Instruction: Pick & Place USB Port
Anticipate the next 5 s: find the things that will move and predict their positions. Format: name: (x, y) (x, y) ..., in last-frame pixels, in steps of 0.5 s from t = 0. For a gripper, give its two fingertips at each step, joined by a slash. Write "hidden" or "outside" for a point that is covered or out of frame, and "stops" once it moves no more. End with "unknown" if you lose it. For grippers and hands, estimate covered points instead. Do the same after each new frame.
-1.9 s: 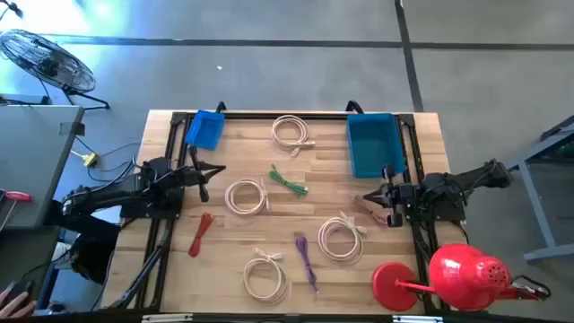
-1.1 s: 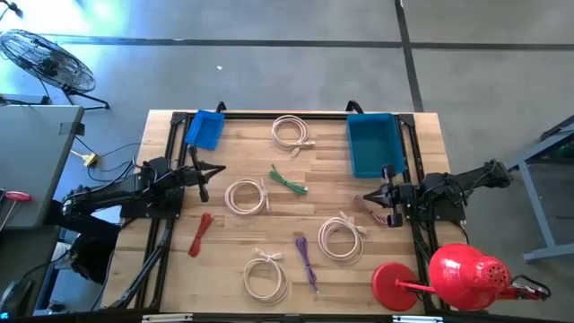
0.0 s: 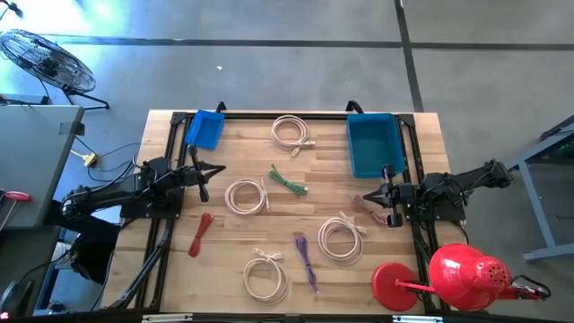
robot's left gripper: (226, 168)/(226, 168) (226, 168)/(226, 168) (225, 166)/(225, 166) (226, 168)/(226, 168) (225, 168)/(225, 168) (226, 171)/(226, 171) (226, 169)/(227, 178) stops
robot's right gripper: (363, 198)/(363, 197) (363, 198)/(363, 197) (363, 197)/(363, 197) (368, 196)/(368, 195) (369, 177)/(369, 175) (374, 168)/(376, 156) (363, 149)/(368, 136) (337, 155)/(341, 143) (325, 177)/(328, 167) (327, 206)/(327, 196) (340, 209)/(341, 199)

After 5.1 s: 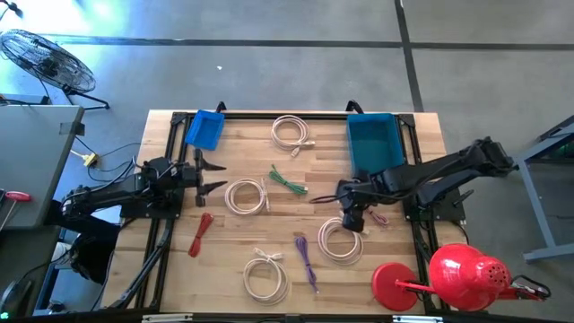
pink bundled cable: (371, 211) (371, 211) (371, 211) (371, 211) (371, 211) (371, 211) (363, 202) (325, 198) (288, 210) (285, 221) (286, 229)
robot's left gripper: (227, 171)/(227, 183) (227, 171)/(227, 183) (227, 172)/(227, 184) (227, 172)/(227, 185) (227, 175)/(227, 187) (227, 175)/(227, 187) (227, 174)/(227, 186) (226, 174)/(225, 186) (224, 182)/(220, 196) (248, 203)/(244, 217) (282, 226)/(276, 240)
robot's right gripper: (341, 210)/(343, 200) (340, 214)/(342, 205) (318, 202)/(320, 193) (358, 205)/(362, 196) (365, 212)/(370, 205) (370, 217)/(374, 211) (364, 200)/(364, 199) (323, 200)/(323, 200) (290, 210)/(290, 209) (286, 222)/(286, 221) (287, 228)/(287, 228)

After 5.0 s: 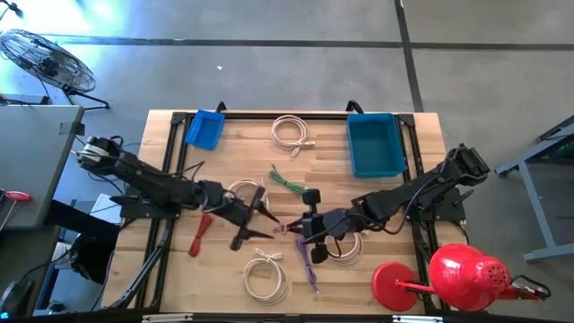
pink bundled cable: (286, 229) (286, 229) (285, 227) (280, 223) (275, 221) (271, 215) (251, 182) (218, 145) (213, 120) hidden hidden
robot's left gripper: (282, 226)/(276, 240) (288, 221)/(283, 235) (289, 218)/(284, 233) (288, 220)/(285, 231) (287, 223)/(287, 225) (286, 224)/(286, 225) (260, 175)/(260, 177) (220, 132)/(220, 133) (207, 117)/(208, 118) (213, 119)/(214, 120) (206, 122)/(206, 123)
robot's right gripper: (287, 228)/(287, 228) (287, 229)/(287, 229) (286, 227)/(286, 226) (284, 223)/(284, 222) (283, 222)/(282, 220) (284, 230)/(283, 220) (292, 242)/(290, 232) stops

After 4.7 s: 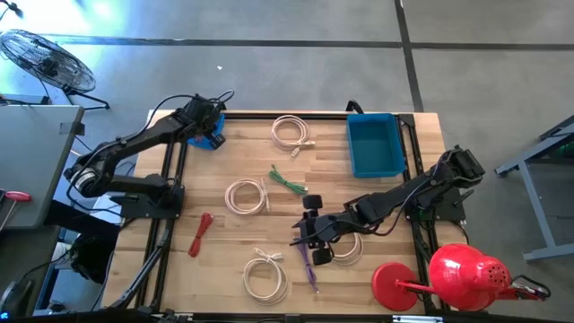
robot's left gripper: (212, 122)/(213, 122) (206, 123)/(206, 124) (205, 124)/(206, 126) (204, 125)/(206, 128) (202, 119)/(209, 130) (217, 135)/(220, 148) (230, 164)/(231, 177) (233, 175)/(235, 189) (232, 182)/(233, 196) (236, 181)/(237, 195) (242, 184)/(243, 198)

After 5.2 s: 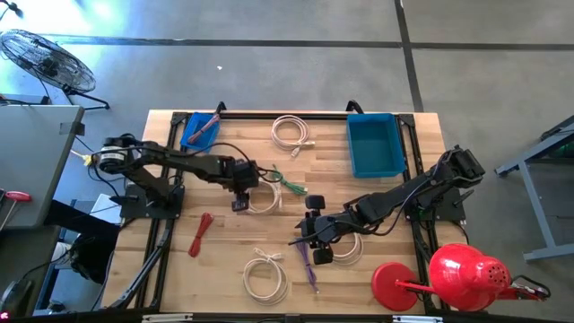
white coiled cable: (259, 196) (250, 200) (242, 197) (250, 210) (257, 223) (263, 222) (269, 217) (274, 211) stops
robot's left gripper: (244, 186)/(245, 198) (243, 187)/(243, 187) (242, 178)/(242, 178) (250, 187)/(250, 187) (256, 202)/(256, 202) (261, 215)/(261, 215) (265, 194)/(264, 195) (278, 186)/(278, 186) (276, 184)/(275, 185) (278, 187)/(277, 187) (279, 188)/(279, 189)
robot's right gripper: (297, 240)/(296, 230) (297, 240)/(296, 230) (298, 240)/(296, 229) (299, 241)/(297, 231) (291, 250)/(288, 243) (289, 238)/(287, 232) (292, 249)/(291, 244) (290, 235)/(289, 232) (292, 233)/(291, 231) (286, 229)/(285, 226) (284, 226)/(283, 222)

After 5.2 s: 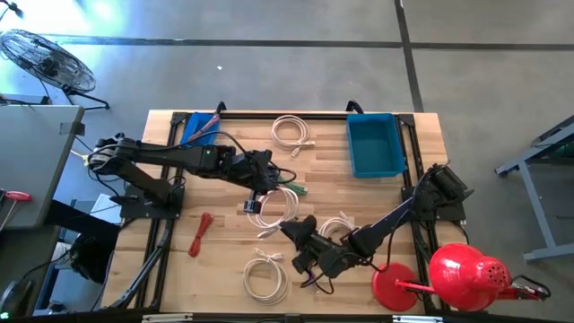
white coiled cable: (274, 210) (279, 204) (283, 198) (286, 195) (286, 199) (290, 197) (300, 179) (320, 159) (350, 148) (355, 145) (361, 141)
robot's left gripper: (279, 189)/(279, 189) (279, 189)/(279, 190) (284, 189)/(283, 190) (274, 204)/(273, 206) (270, 202)/(270, 204) (275, 194)/(272, 203) (266, 200)/(261, 211) (262, 207)/(257, 217) stops
robot's right gripper: (281, 226)/(281, 221) (281, 220)/(280, 217) (284, 216)/(284, 214) (296, 209)/(297, 207) (295, 213)/(296, 210) (298, 212)/(298, 210) (310, 195)/(311, 192) (334, 170)/(336, 167) (364, 153)/(366, 151) (372, 148)/(374, 147) (374, 148)/(375, 147)

